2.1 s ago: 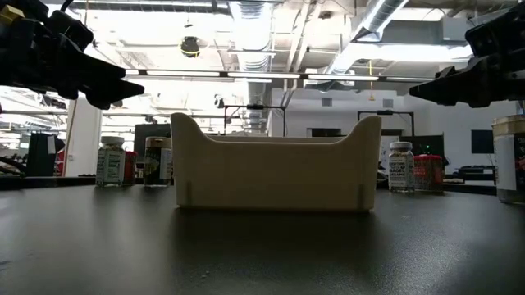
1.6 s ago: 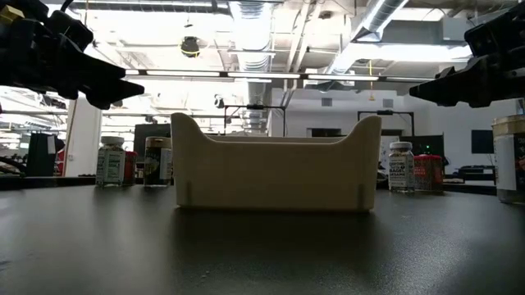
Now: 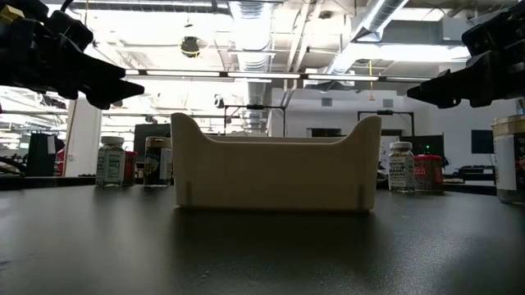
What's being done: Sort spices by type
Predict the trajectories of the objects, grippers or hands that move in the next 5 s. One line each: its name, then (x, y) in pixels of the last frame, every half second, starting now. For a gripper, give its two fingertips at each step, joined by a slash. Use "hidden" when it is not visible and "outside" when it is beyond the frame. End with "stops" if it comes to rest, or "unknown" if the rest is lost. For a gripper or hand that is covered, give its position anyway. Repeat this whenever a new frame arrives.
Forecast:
robot's right gripper: (420, 90)/(406, 96) (415, 70)/(400, 89) (405, 14)/(396, 44) (403, 2)/(396, 46) (386, 28)/(394, 54) (398, 34)/(418, 52) (443, 59)/(455, 73) (484, 70)/(470, 84) outside/(494, 107) outside/(509, 134) outside/(517, 148)

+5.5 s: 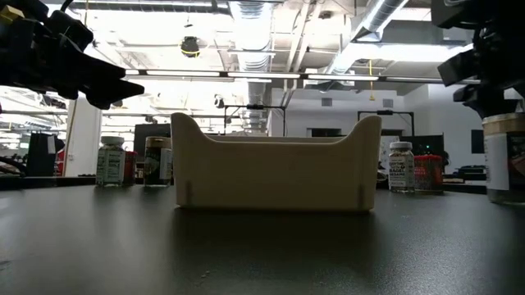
gold-lidded spice jar with black label: (509, 159) (496, 136) (484, 114) (485, 112) (438, 85) (378, 77) (326, 89) (304, 134) hidden hidden hidden
robot's right gripper: outside/(503, 150) (520, 125)/(492, 132) (500, 97)/(480, 109) (500, 97)/(480, 109) (441, 64)/(436, 80) (367, 64)/(369, 75) (318, 84)/(325, 90) (301, 123)/(309, 127) (294, 146)/(301, 150) (296, 150)/(302, 152) (295, 151)/(300, 154)

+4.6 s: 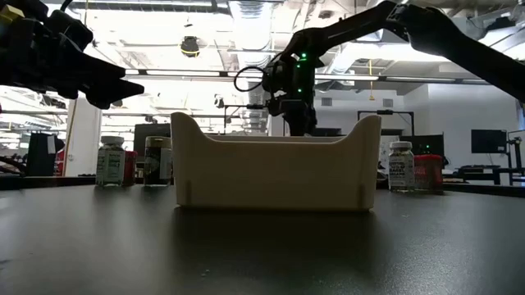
robot's left gripper: (138, 98)/(120, 85) (138, 98)/(120, 85) (138, 98)/(120, 85) (138, 98)/(120, 85) (138, 98)/(120, 85) (138, 98)/(120, 85) (137, 99)/(120, 84) (139, 101)/(128, 80) (132, 105)/(124, 88) (164, 91)/(164, 75) (154, 95)/(168, 76)
robot's right gripper: (295, 151)/(301, 153) (296, 151)/(301, 154) (295, 151)/(301, 154) (295, 151)/(300, 154) (293, 142)/(299, 145) (293, 79)/(306, 88) (307, 69)/(321, 84) (379, 63)/(389, 82) (390, 89)/(393, 97) (419, 95)/(414, 107) (404, 82)/(402, 94)

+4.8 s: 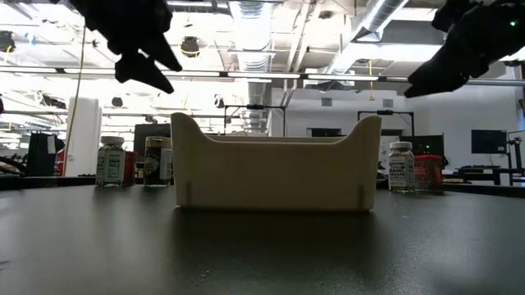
robot's left gripper: (170, 88)/(177, 69) (93, 99)/(123, 86) (35, 84)/(79, 72) outside/(15, 49) outside outside outside outside outside outside (4, 84)/outside
robot's right gripper: (405, 81)/(403, 95) (400, 87)/(400, 95) (399, 89)/(400, 97) (399, 89)/(401, 98) (398, 88)/(402, 99) (396, 86)/(403, 101) (396, 85)/(403, 101) (396, 85)/(403, 101) (396, 85)/(403, 101) (423, 98)/(412, 113) (428, 100)/(414, 115)

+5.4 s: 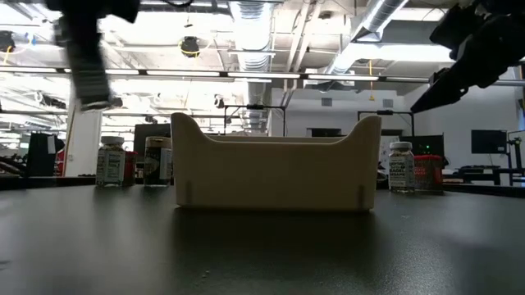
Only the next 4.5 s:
white-lidded glass spice jar: (84, 66) (197, 61) (214, 96) (231, 132) (241, 153) hidden hidden hidden hidden hidden
robot's left gripper: (110, 68)/(113, 56) (210, 70)/(210, 63) (233, 106)/(229, 100) (234, 133)/(231, 127) (236, 145)/(234, 140) (237, 153)/(235, 148) (232, 159)/(230, 154) stops

